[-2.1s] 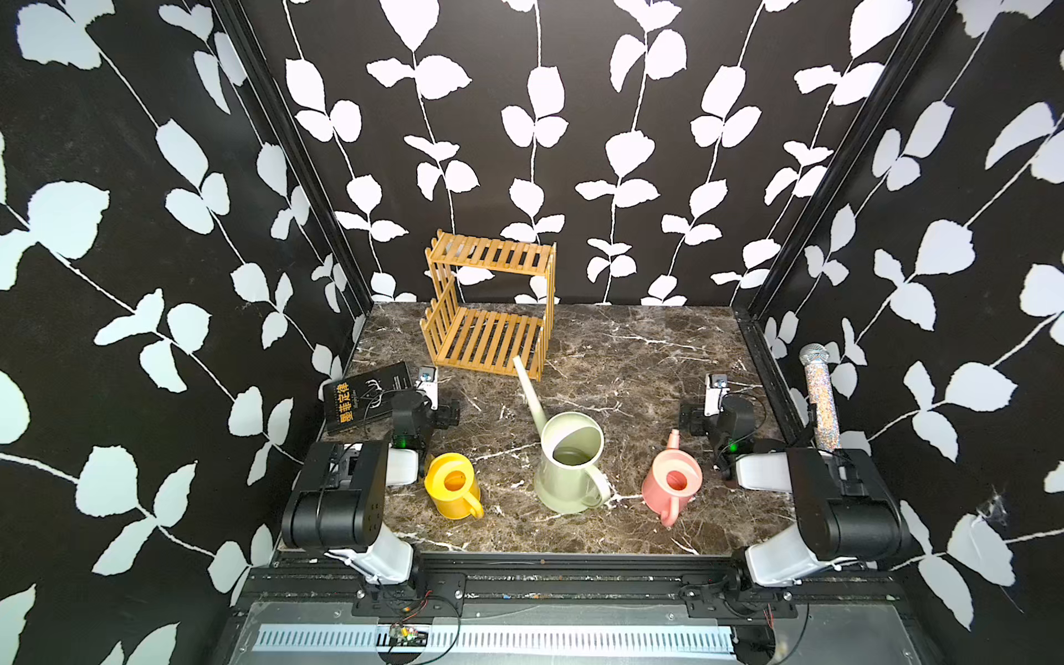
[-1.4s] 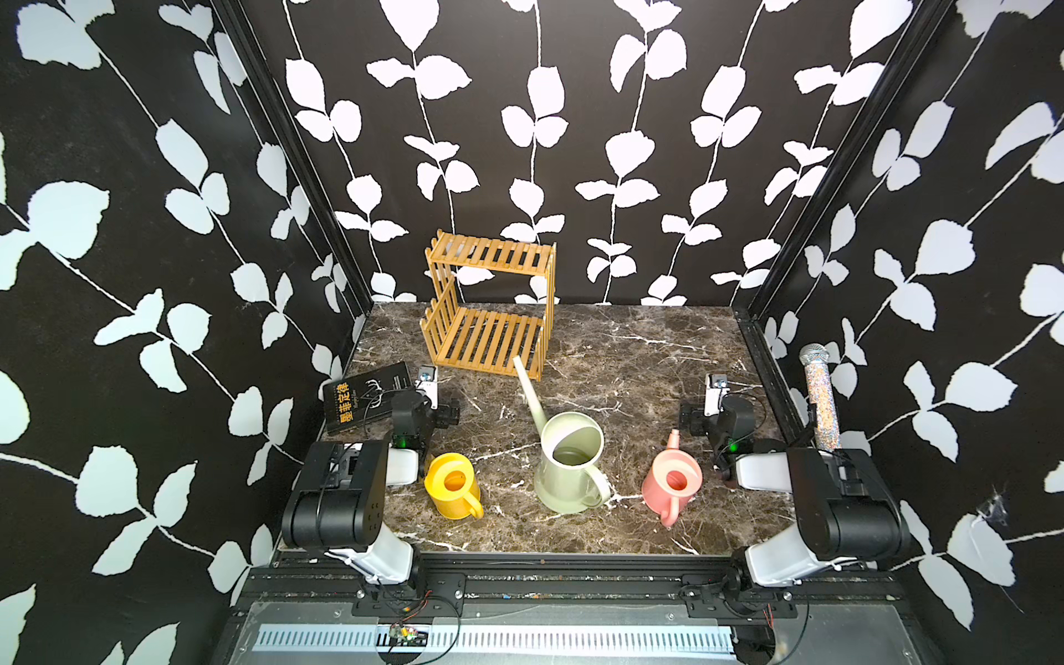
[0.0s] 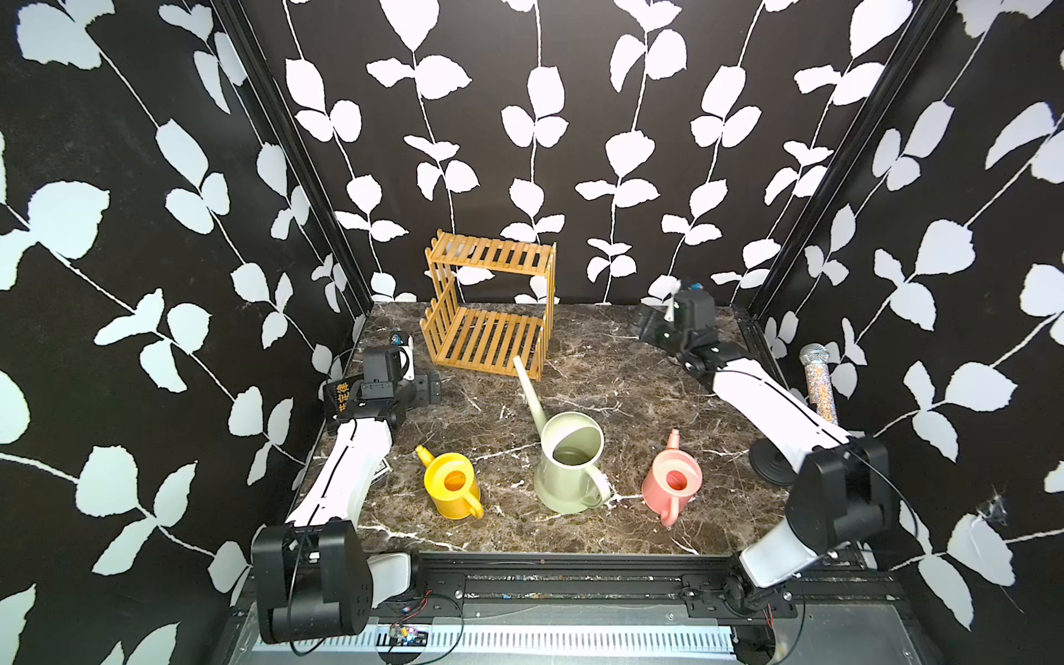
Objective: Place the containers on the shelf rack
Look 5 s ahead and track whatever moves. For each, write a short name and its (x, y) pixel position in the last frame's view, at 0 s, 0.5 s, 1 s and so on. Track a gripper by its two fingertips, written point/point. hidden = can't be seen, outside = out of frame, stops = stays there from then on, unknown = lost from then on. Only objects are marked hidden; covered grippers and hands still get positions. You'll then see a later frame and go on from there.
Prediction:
bamboo two-tier shelf rack: (489, 308) (489, 308) (489, 308) (489, 308) (502, 309) (538, 317) (560, 323) (560, 323) (560, 323) (568, 321) (574, 324)
robot's right gripper: (629, 313)/(663, 328) (557, 310)/(594, 318) (519, 321)/(557, 322) (535, 336)/(563, 338) (559, 341)/(574, 343) (596, 345)/(605, 347) (628, 358)/(636, 360) (627, 362)/(644, 366) (620, 334)/(649, 338) (621, 344)/(626, 344) (635, 358)/(640, 358)

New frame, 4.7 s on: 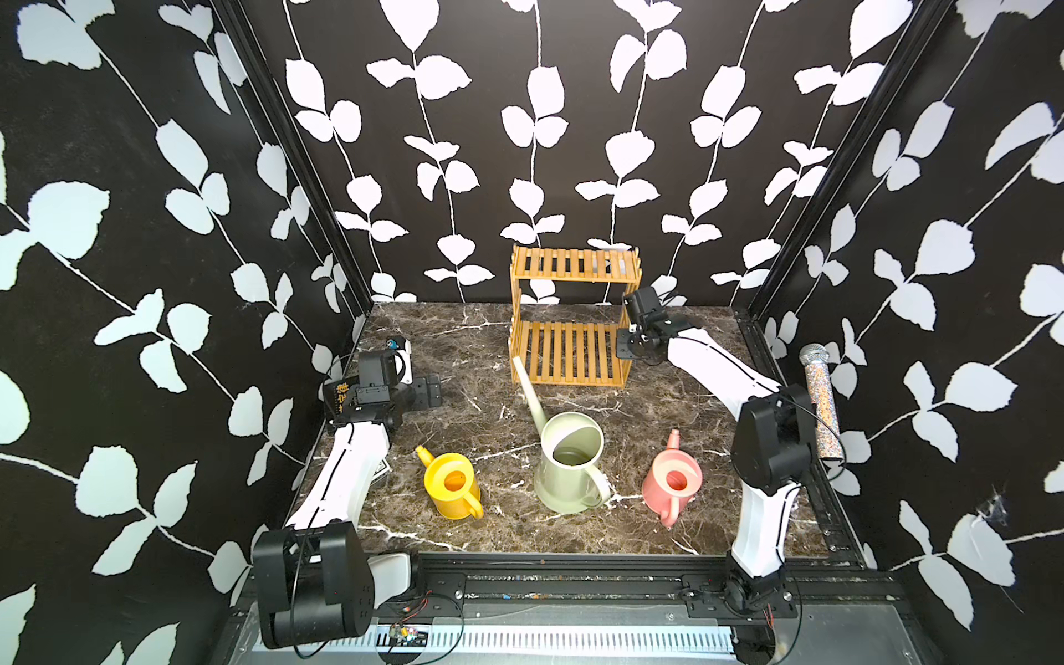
robot's left gripper: (399, 383)/(440, 380) (399, 383)/(440, 379) (399, 383)/(440, 379) (399, 383)/(440, 379) (400, 383)/(440, 379) (400, 383)/(440, 379) (398, 382)/(439, 380) (408, 364)/(448, 371) (432, 342)/(464, 367) (453, 362)/(479, 392) (457, 363)/(481, 394)
robot's right gripper: (627, 347)/(631, 347) (634, 361)/(639, 362) (631, 360)/(636, 360) (633, 362)/(638, 362) (632, 362)/(637, 362) (630, 348)/(654, 349) (636, 366)/(678, 365) (618, 416)/(657, 404) (622, 464)/(655, 449) (592, 483)/(621, 464) (579, 487)/(609, 466)

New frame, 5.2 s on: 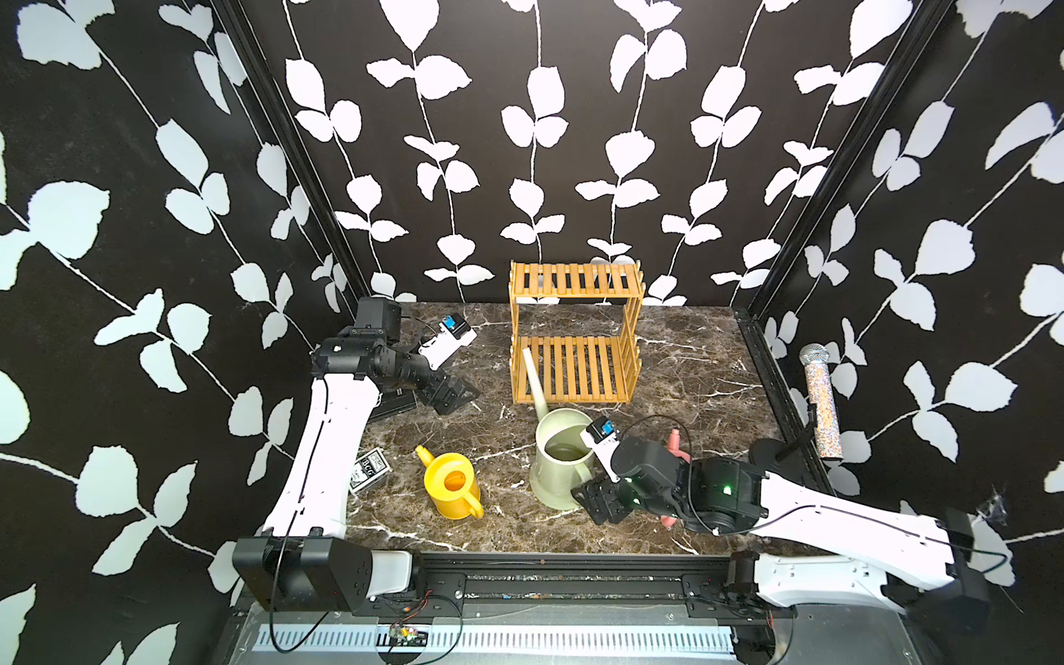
large pale green watering can: (562, 452) (569, 452) (569, 452) (575, 449) (583, 426) (593, 407) (586, 397) (582, 384) (578, 373) (575, 361) (574, 352)
robot's right gripper: (573, 493)/(602, 471) (599, 473)/(612, 467) (592, 477)/(606, 469) (599, 474)/(607, 469) (604, 454)/(613, 450) (605, 431)/(614, 429) (597, 417)/(606, 416) (594, 402)/(603, 402) (586, 387)/(595, 387) (580, 375)/(589, 375) (577, 364)/(585, 364)

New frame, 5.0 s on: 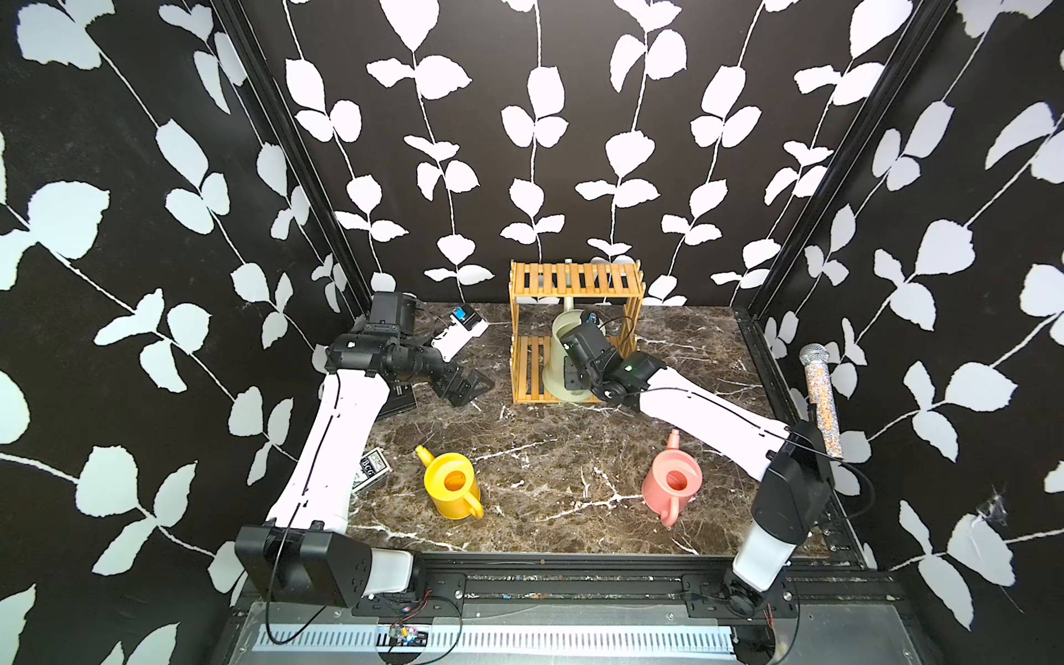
robot's left gripper: (471, 356)/(496, 386) (471, 358)/(496, 387) (472, 358)/(497, 387) (473, 358)/(497, 387) (473, 360)/(498, 389) (474, 361)/(498, 390) (474, 361)/(498, 390) (474, 362)/(498, 391) (472, 371)/(496, 401) (458, 404)/(476, 444) (437, 461)/(443, 510)
robot's right gripper: (577, 364)/(585, 364) (572, 356)/(581, 356) (573, 353)/(581, 352) (575, 352)/(584, 352) (577, 351)/(585, 351) (576, 350)/(584, 350) (572, 348)/(583, 347) (565, 346)/(588, 345) (581, 353)/(615, 353) (543, 407)/(584, 393) (524, 457)/(560, 431)

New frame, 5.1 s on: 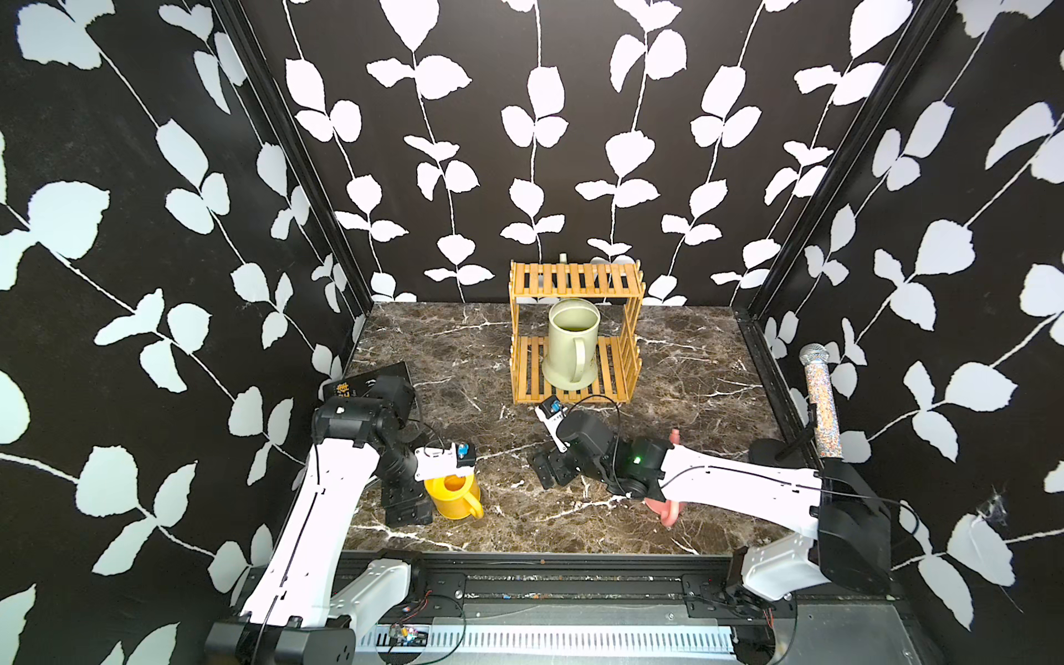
small yellow watering can: (452, 484) (452, 484) (458, 478) (471, 456) (479, 437) (481, 432) stops
robot's left gripper: (433, 471)/(436, 520) (427, 473)/(428, 521) (440, 454)/(443, 499) (453, 431)/(458, 473) (464, 403)/(471, 444) (457, 405)/(472, 445) (436, 393)/(471, 409) (433, 389)/(469, 399) stops
robot's right gripper: (528, 461)/(564, 435) (538, 458)/(574, 432) (541, 455)/(578, 431) (541, 456)/(578, 432) (530, 457)/(566, 434) (509, 462)/(544, 438) (498, 461)/(531, 439) (486, 458)/(513, 439) (491, 452)/(508, 441) stops

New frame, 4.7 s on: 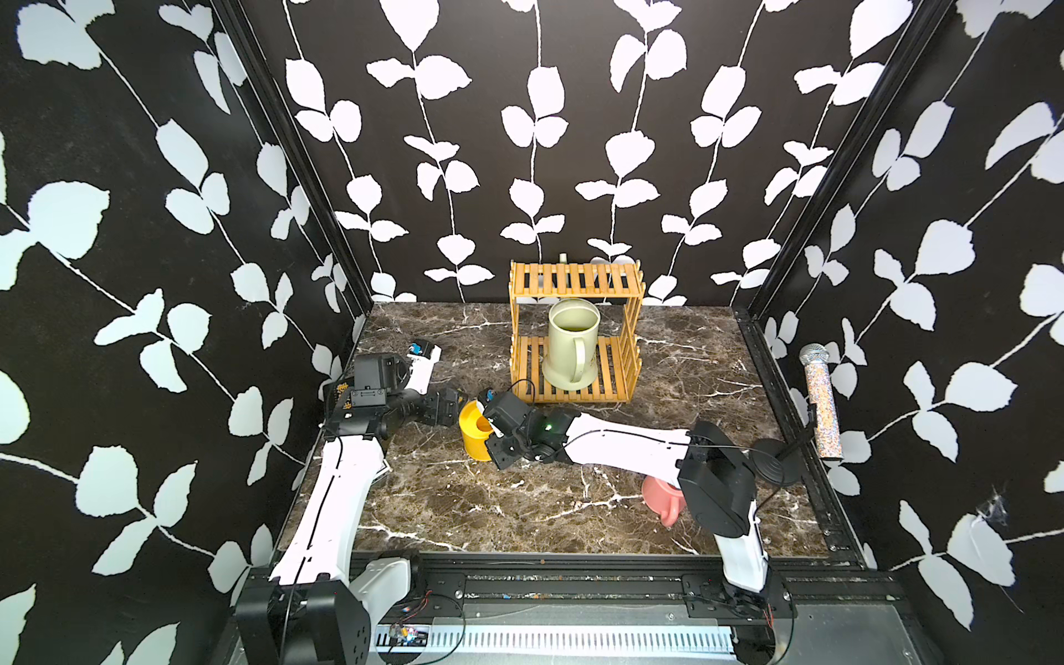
small yellow watering can: (482, 429) (490, 431) (515, 404) (551, 349) (584, 298) (601, 262) stops
robot's left gripper: (431, 387)/(468, 397) (429, 378)/(467, 389) (430, 365)/(467, 379) (438, 347)/(473, 364) (460, 333)/(492, 354) (463, 334)/(495, 355) (464, 336)/(496, 356) (465, 339)/(496, 358) (465, 339)/(497, 358) stops
robot's right gripper: (492, 447)/(497, 443) (501, 448)/(507, 444) (526, 424)/(532, 420) (567, 382)/(574, 379) (589, 324)/(596, 322) (606, 285)/(614, 284) (609, 277)/(616, 277) (610, 276)/(619, 275) (608, 272)/(620, 271) (604, 278)/(625, 277) (634, 300)/(670, 299)

